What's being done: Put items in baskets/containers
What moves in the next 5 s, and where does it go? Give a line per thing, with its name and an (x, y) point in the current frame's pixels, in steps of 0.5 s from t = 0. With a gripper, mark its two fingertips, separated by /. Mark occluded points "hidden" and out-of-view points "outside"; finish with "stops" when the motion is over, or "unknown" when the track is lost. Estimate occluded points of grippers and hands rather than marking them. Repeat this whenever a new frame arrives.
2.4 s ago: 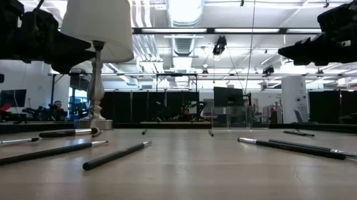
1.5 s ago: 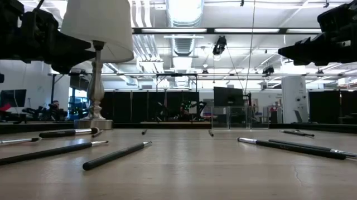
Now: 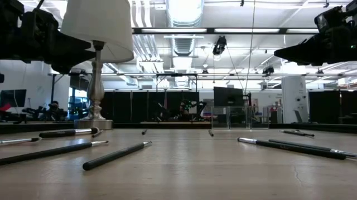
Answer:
slim black makeup brush: (293, 133) (293, 133) (293, 133) (293, 133) (293, 133) (293, 133) (292, 133) (288, 132) (285, 132) stops
thin black makeup brush: (303, 133) (303, 133) (303, 133) (303, 133) (303, 133) (303, 133) (305, 133) (315, 133) (322, 133) stops
robot's left gripper: (95, 61)/(91, 55) (95, 60)/(91, 54) (95, 59)/(93, 55) (95, 59)/(92, 51) (95, 64)/(95, 63) stops
robot's right gripper: (276, 53)/(274, 54) (277, 36)/(275, 37) (267, 53)/(267, 53) (256, 71)/(256, 71) (275, 105)/(275, 105) (281, 125)/(287, 125) (281, 133)/(284, 133) (278, 125)/(278, 125) (259, 86)/(259, 86) (261, 110)/(264, 110) (260, 133)/(264, 132)

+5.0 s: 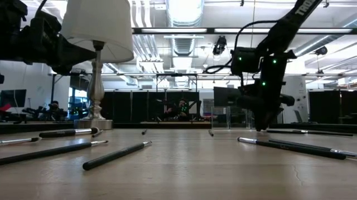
slim black makeup brush: (283, 132) (276, 131) (269, 122) (263, 92) (256, 85) (253, 95) (254, 104) (256, 109) (254, 112) stops
robot's left gripper: (95, 63)/(95, 63) (95, 64)/(95, 64) (95, 65)/(95, 65) (95, 65)/(95, 65) (95, 65)/(95, 65) (95, 65)/(95, 65) (95, 65)/(95, 65) (95, 65)/(95, 65) (95, 63)/(95, 63) (96, 78)/(96, 78) (97, 98)/(97, 98)
robot's right gripper: (260, 133)/(264, 132) (265, 133)/(266, 133) (259, 119)/(260, 119) (248, 73)/(249, 74) (256, 72)/(257, 73) (245, 87)/(246, 87) (252, 96)/(253, 96) (252, 101)/(255, 102) (250, 98)/(257, 99) (255, 90)/(257, 90) (258, 82)/(259, 82)

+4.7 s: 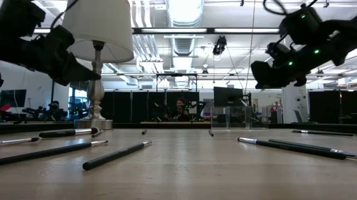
thick round-headed makeup brush: (69, 133) (69, 133) (69, 133) (69, 133) (69, 133) (68, 133) (83, 103) (109, 56) (131, 42) (157, 41) (168, 43)
small black makeup brush: (98, 133) (98, 133) (98, 133) (98, 133) (99, 133) (104, 133) (128, 134) (134, 134) stops
robot's left gripper: (98, 85)/(98, 85) (90, 107)/(90, 107) (74, 111)/(74, 111) (71, 125)/(73, 126) (70, 129)/(73, 131) (72, 133)/(72, 134) (84, 103)/(84, 103) (106, 48)/(105, 47) (130, 41)/(129, 40) (161, 49)/(161, 48) (169, 45)/(169, 44)
robot's right gripper: (255, 88)/(256, 88) (258, 82)/(258, 82) (258, 82)/(258, 82) (258, 82)/(258, 82) (258, 82)/(258, 82) (258, 82)/(258, 82) (258, 83)/(259, 83) (253, 72)/(253, 72) (218, 58)/(218, 58) (189, 27)/(189, 32) (170, 19)/(171, 30)

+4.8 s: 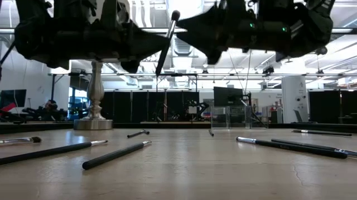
thick round-headed makeup brush: (167, 43) (170, 43) (172, 43) (193, 46) (232, 71) (249, 95) (252, 107) (251, 110) stops
robot's left gripper: (168, 44)/(168, 43) (171, 44)/(171, 43) (171, 47)/(171, 44) (164, 54)/(165, 49) (138, 61)/(138, 60) (137, 61)/(137, 61) (137, 61)/(137, 61) (137, 61)/(137, 61) (137, 61)/(137, 61) (138, 65)/(138, 65) (139, 65)/(139, 65)
robot's right gripper: (175, 23)/(175, 33) (168, 19)/(169, 28) (168, 25)/(168, 27) (189, 25)/(189, 26) (231, 62)/(232, 62) (243, 84)/(244, 84) (243, 102)/(245, 102) (240, 100)/(242, 101) (242, 100)/(246, 101) (246, 89)/(251, 90) (249, 80)/(249, 80)

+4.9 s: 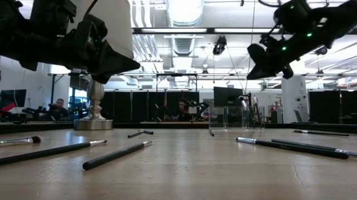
short-bristled black makeup brush: (292, 147) (292, 147) (292, 147) (292, 147) (291, 148) (292, 148) (299, 145) (275, 120) (241, 90) (240, 84) (253, 93)
black and silver makeup brush: (316, 147) (316, 147) (316, 147) (316, 147) (316, 147) (316, 147) (316, 144) (326, 140) stops
robot's left gripper: (139, 65)/(139, 65) (138, 66)/(138, 66) (137, 71)/(137, 71) stops
robot's right gripper: (247, 78)/(247, 79) (269, 99)/(269, 99) (283, 116)/(283, 117) (258, 114)/(262, 116) (241, 134)/(246, 133) (240, 141)/(245, 141) (245, 148)/(247, 148) (221, 112)/(222, 112) (210, 57)/(210, 58) (237, 56)/(238, 57) (249, 73)/(250, 73)

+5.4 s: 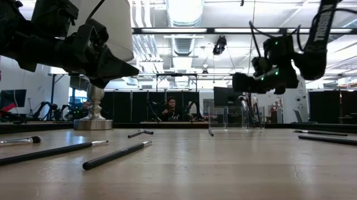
flat brush with long silver ferrule: (20, 141) (20, 141) (20, 141) (20, 141) (21, 142) (28, 147) (27, 149) (27, 149) hidden hidden hidden
long fine-tipped makeup brush: (52, 152) (52, 152) (52, 152) (52, 152) (52, 152) (52, 152) (58, 154) (68, 154) (71, 154) stops
robot's left gripper: (138, 71)/(138, 71) (138, 71)/(138, 71) (129, 87)/(129, 87) (36, 106)/(36, 106) (15, 126)/(15, 125) (7, 141)/(6, 142) (27, 106)/(15, 104) (26, 133)/(8, 141) (7, 153)/outside (18, 130)/(17, 131) (67, 76)/(66, 76)
robot's right gripper: (244, 90)/(244, 90) (244, 91)/(249, 91) (251, 80)/(252, 80) (253, 71)/(253, 71) (252, 71)/(252, 71) (249, 71)/(249, 71) (248, 71)/(249, 71) stops

